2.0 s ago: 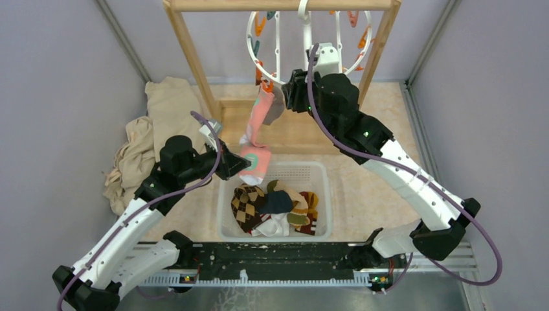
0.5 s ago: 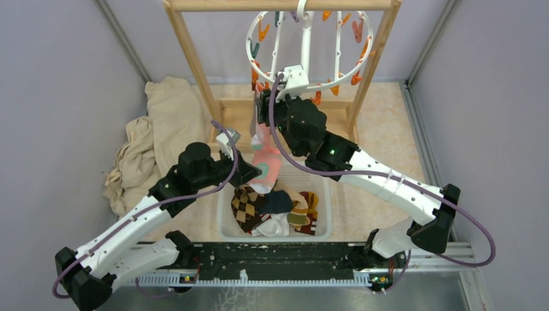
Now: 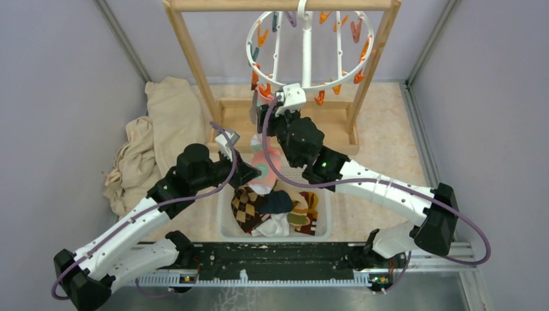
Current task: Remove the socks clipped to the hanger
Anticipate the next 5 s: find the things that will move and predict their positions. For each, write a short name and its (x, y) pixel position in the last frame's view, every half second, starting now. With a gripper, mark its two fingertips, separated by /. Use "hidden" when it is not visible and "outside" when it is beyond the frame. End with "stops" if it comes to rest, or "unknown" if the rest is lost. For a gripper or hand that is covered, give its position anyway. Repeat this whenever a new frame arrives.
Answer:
grey sock with striped cuff: (256, 110) (254, 114) (256, 115) (257, 117) (257, 116) (257, 118) stops
robot's right gripper: (257, 106)/(275, 102) (264, 104)/(282, 99) (256, 101)/(274, 95) (255, 95)/(274, 89) (258, 92)/(279, 85) (270, 98)/(293, 90) (265, 92)/(286, 84) (263, 89)/(283, 81) stops

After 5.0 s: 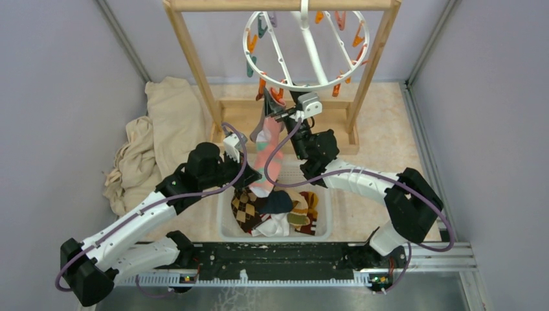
pink sock with mint patches: (269, 150) (269, 150) (269, 149) (268, 152) (265, 159) (262, 165) (259, 170) (256, 171) (256, 172) (258, 184) (257, 200)
grey sock with striped cuff: (259, 121) (261, 121) (262, 121) (264, 122) (267, 125) (271, 127) (275, 129) (280, 130) (280, 130) (295, 126) (285, 135)
robot's left gripper: (261, 175)/(261, 175) (261, 175)/(261, 175) (261, 175)/(261, 175) (261, 176)/(261, 176) (261, 177)/(261, 177) (260, 173)/(260, 173) (254, 162)/(254, 162) (248, 163)/(248, 163) (250, 166)/(250, 166) (256, 176)/(256, 176) (249, 197)/(256, 199)
robot's right gripper: (264, 86)/(284, 79) (268, 89)/(293, 81) (273, 91)/(298, 82) (272, 86)/(291, 80) (279, 83)/(280, 83) (278, 84)/(280, 83) (277, 103)/(300, 95) (291, 123)/(314, 116) (293, 125)/(316, 118) (289, 137)/(311, 130) (287, 146)/(309, 138)

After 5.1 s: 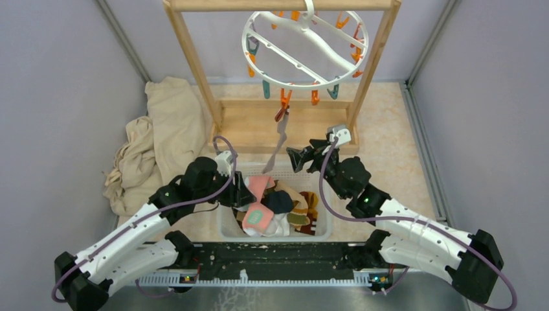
grey sock with striped cuff: (279, 139) (305, 124) (287, 136) (293, 131) (289, 134) (288, 131) stops
robot's left gripper: (247, 197)/(256, 199) (239, 183)/(253, 186) (246, 170)/(261, 174) (250, 162)/(267, 167) (251, 160)/(270, 167) (256, 153)/(274, 161) (263, 151)/(281, 160) (267, 149)/(285, 159) stops
robot's right gripper: (288, 147)/(309, 139) (286, 152)/(307, 143) (276, 161)/(297, 150) (281, 160)/(303, 150) (285, 159)/(307, 149) (289, 158)/(313, 149) (294, 155)/(318, 148) (295, 158)/(319, 151) (295, 158)/(319, 152) (292, 160)/(316, 153) (290, 161)/(314, 154)

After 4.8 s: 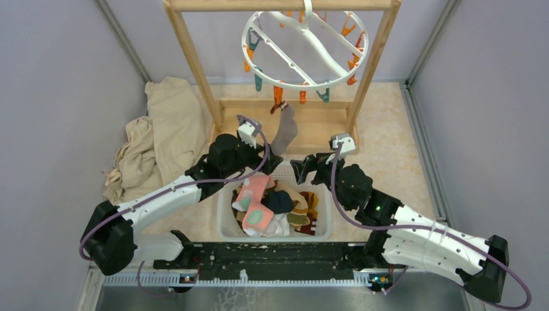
grey sock with striped cuff: (284, 130) (288, 129) (290, 130) (283, 131) (276, 133) (271, 132) (271, 129) (271, 130) (271, 133) (271, 136) (272, 138)
robot's left gripper: (265, 148)/(282, 158) (269, 149)/(280, 156) (281, 154)/(281, 154) (277, 149)/(277, 149) (269, 150)/(269, 150) (265, 147)/(265, 147) (266, 142)/(266, 142) (268, 146)/(268, 146) (267, 156)/(267, 156) stops
robot's right gripper: (292, 160)/(316, 153) (290, 161)/(314, 154) (295, 159)/(319, 152) (294, 159)/(318, 153) (291, 161)/(315, 155) (289, 163)/(312, 156) (286, 163)/(309, 156) (286, 163)/(309, 156) (280, 152)/(303, 144) (261, 141)/(284, 132) (261, 136)/(276, 131)

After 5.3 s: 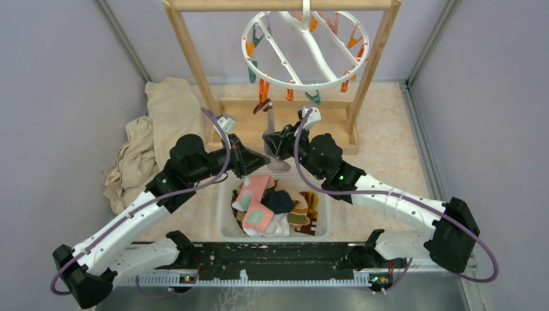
grey sock with striped cuff: (272, 138) (276, 139) (281, 142) (283, 144) (285, 144) (285, 144) (285, 144) (284, 144) (283, 144) stops
robot's left gripper: (269, 159)/(269, 159) (259, 150)/(270, 159) (251, 137)/(270, 148) (257, 123)/(276, 134) (270, 102)/(288, 116) (272, 91)/(290, 107) (275, 84)/(293, 98) (278, 82)/(294, 95) (283, 85)/(296, 95) (284, 84)/(296, 94) (290, 88)/(290, 88)
robot's right gripper: (264, 135)/(269, 133) (275, 132)/(276, 131) (281, 138)/(282, 137) (283, 141)/(284, 140) (284, 142)/(285, 141) (285, 141)/(286, 141) (284, 143)/(285, 143) (284, 143)/(285, 143) stops

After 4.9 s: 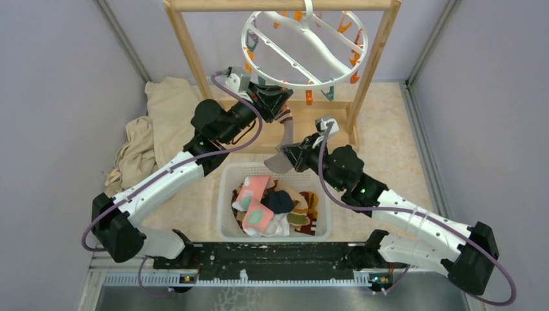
grey sock with striped cuff: (282, 145) (283, 163) (284, 184) (286, 193) (284, 200) (288, 197) stops
robot's left gripper: (288, 87)/(291, 89) (288, 89)/(290, 90) (272, 100)/(283, 108) (260, 126)/(278, 139) (240, 150)/(260, 158) (216, 148)/(241, 151) (190, 154)/(214, 150) (187, 157)/(211, 157) (188, 151)/(210, 152) (193, 150)/(214, 153) (195, 145)/(216, 149)
robot's right gripper: (282, 146)/(283, 145) (281, 151)/(282, 151) (283, 183)/(284, 182) (279, 197)/(285, 194) (276, 203)/(296, 195) (299, 172)/(322, 165) (342, 156)/(370, 159) (365, 155)/(392, 163) (365, 149)/(391, 158) (358, 154)/(384, 158) (355, 154)/(381, 157)

